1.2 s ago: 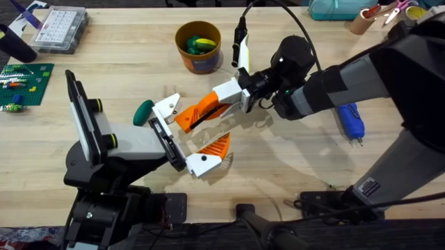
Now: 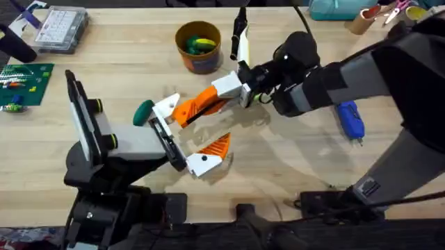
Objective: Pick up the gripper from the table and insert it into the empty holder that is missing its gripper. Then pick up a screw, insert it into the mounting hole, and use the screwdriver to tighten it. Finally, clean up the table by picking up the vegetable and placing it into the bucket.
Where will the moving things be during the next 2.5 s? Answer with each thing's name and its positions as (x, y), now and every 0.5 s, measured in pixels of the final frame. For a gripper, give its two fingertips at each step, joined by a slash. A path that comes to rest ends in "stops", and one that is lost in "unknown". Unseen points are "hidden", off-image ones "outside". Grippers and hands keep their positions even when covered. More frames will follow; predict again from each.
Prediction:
orange gripper finger: (192, 111) (190, 109) (187, 106) (185, 104) stops
right gripper: (186, 122)/(189, 124) (183, 117)/(186, 120) (178, 115)/(181, 118) (171, 114)/(175, 117) (169, 113)/(172, 117) (168, 113)/(171, 116)

